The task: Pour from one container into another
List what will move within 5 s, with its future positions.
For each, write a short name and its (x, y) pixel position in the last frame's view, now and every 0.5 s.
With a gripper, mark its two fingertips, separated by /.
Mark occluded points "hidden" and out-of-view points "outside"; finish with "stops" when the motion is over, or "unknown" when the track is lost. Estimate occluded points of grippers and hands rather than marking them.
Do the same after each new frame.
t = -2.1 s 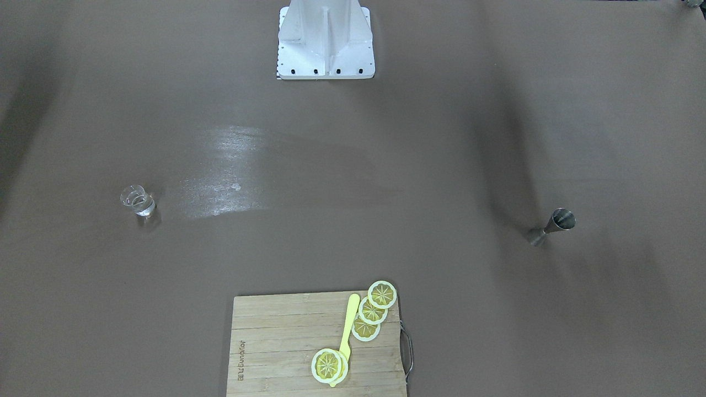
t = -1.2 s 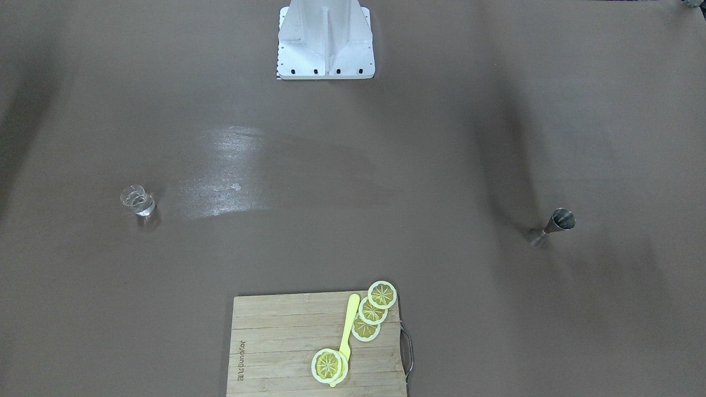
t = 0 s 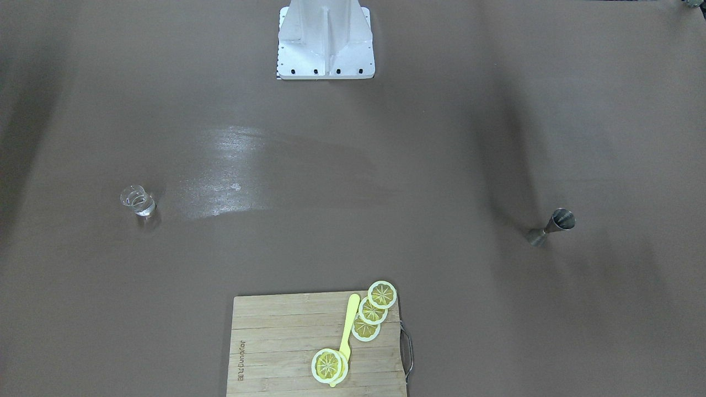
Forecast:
robot's left gripper: outside outside outside outside outside outside outside outside outside outside outside/(685, 77)

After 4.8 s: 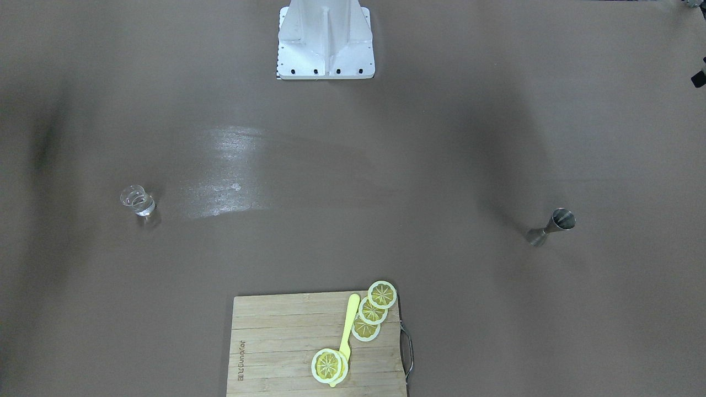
robot's left gripper: outside/(696, 87) (696, 69)/(657, 76) (630, 97)/(593, 106) (584, 118)/(548, 125) (573, 127)/(537, 133) (575, 137)/(537, 140) (586, 146)/(544, 149) (578, 156)/(534, 160) (565, 167)/(526, 173) (544, 177)/(508, 184) (543, 189)/(508, 196)
robot's right gripper: outside outside (35, 175)/outside (46, 158)/(4, 198) (40, 138)/(3, 176) (34, 134)/(2, 171) (36, 134)/(9, 170) (49, 154)/(22, 191) (82, 161)/(53, 196) (93, 174)/(62, 208) (119, 180)/(92, 213)

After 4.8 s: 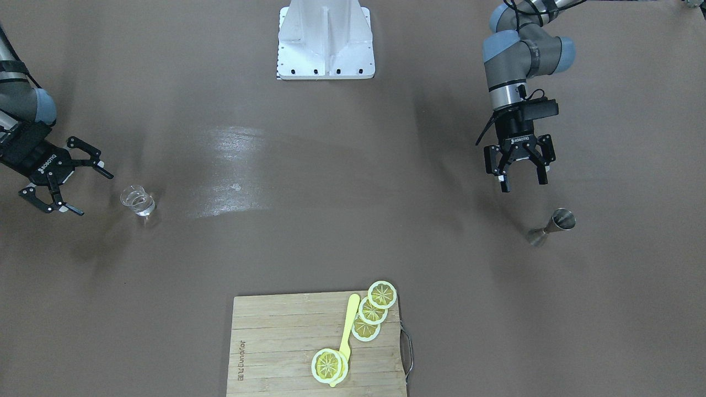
robot's left gripper: (541, 185)/(506, 192) (546, 191)/(511, 199) (553, 194)/(520, 204) (550, 196)/(517, 206) (557, 196)/(523, 206) (560, 200)/(526, 211) (563, 211)/(530, 223) (563, 217)/(528, 231) (565, 219)/(531, 233) (560, 222)/(528, 235) (560, 224)/(530, 236)
robot's right gripper: (111, 180)/(83, 214) (129, 177)/(105, 210) (133, 180)/(108, 213) (137, 184)/(112, 217) (140, 189)/(115, 222) (142, 191)/(115, 224) (152, 187)/(126, 219) (152, 191)/(124, 222) (150, 196)/(120, 226) (156, 194)/(127, 224) (160, 195)/(132, 223)

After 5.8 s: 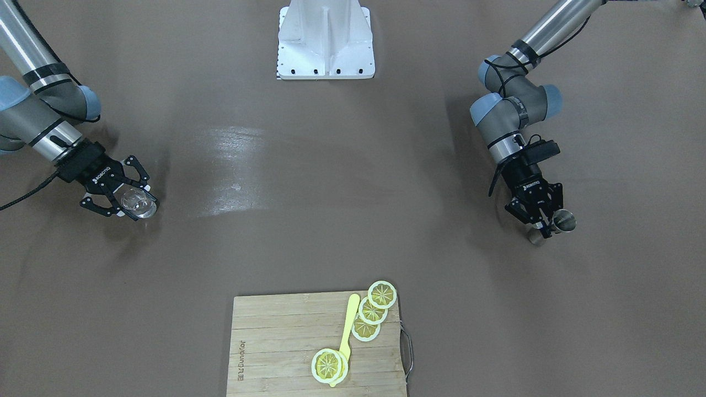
small clear glass cup: (139, 202) (139, 202) (136, 195) (126, 186) (118, 186) (111, 191) (108, 194) (122, 187) (135, 179) (146, 174) (151, 179)
steel jigger: (553, 226) (585, 232) (574, 236) (514, 237) (457, 220) (401, 195) (354, 174) (351, 167) (347, 159) (342, 152) (330, 146)
robot's left gripper: (560, 231)/(543, 238) (586, 240)/(576, 245) (592, 246)/(581, 251) (536, 251)/(524, 252) (439, 229)/(428, 227) (370, 197)/(361, 192) (352, 180)/(345, 174) (351, 173)/(345, 166) (353, 174)/(347, 167) (345, 166)/(340, 159) (331, 160)/(326, 153)
robot's right gripper: (155, 203)/(137, 220) (155, 203)/(139, 219) (156, 194)/(141, 210) (145, 183)/(131, 201) (134, 184)/(121, 203) (127, 192)/(112, 212) (119, 195)/(104, 215) (134, 193)/(121, 213) (152, 176)/(143, 197) (160, 166)/(153, 187) (166, 174)/(160, 196)

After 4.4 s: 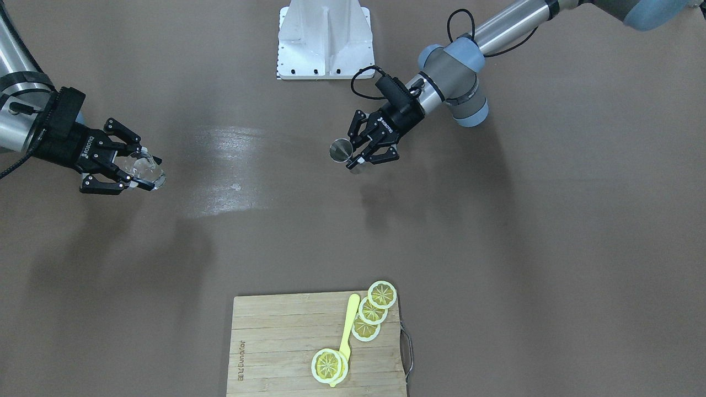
small clear glass cup: (146, 173) (149, 179) (185, 164) (222, 149) (245, 141) (268, 133) (278, 127) (283, 121) (287, 120) stops
steel jigger: (344, 153) (331, 146) (327, 146) (325, 146) stops
robot's left gripper: (347, 169)/(342, 162) (333, 160)/(328, 153) (326, 160)/(321, 153) stops
robot's right gripper: (161, 167)/(154, 188) (164, 173)/(157, 195) (193, 168)/(188, 189) (238, 150)/(235, 170) (268, 137)/(266, 157) (281, 136)/(280, 155) (282, 133)/(283, 151) (287, 124)/(290, 142) (290, 123)/(293, 142) (291, 125)/(293, 144) (288, 130)/(291, 149)

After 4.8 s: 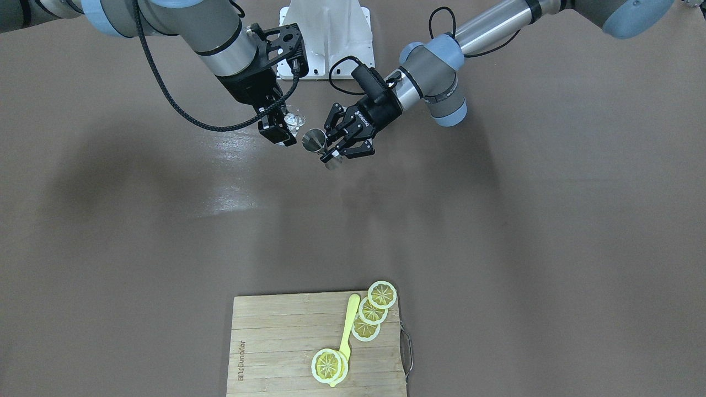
small clear glass cup: (289, 124) (288, 129) (288, 135) (287, 141) (287, 142) (287, 142) (286, 142) (284, 142) stops
robot's right gripper: (289, 128)/(292, 147) (287, 135)/(291, 154) (291, 141)/(294, 160) (291, 142)/(294, 162) (291, 142)/(294, 161) (292, 141)/(295, 160) (291, 141)/(294, 160) (288, 141)/(291, 160) (284, 139)/(288, 158) stops

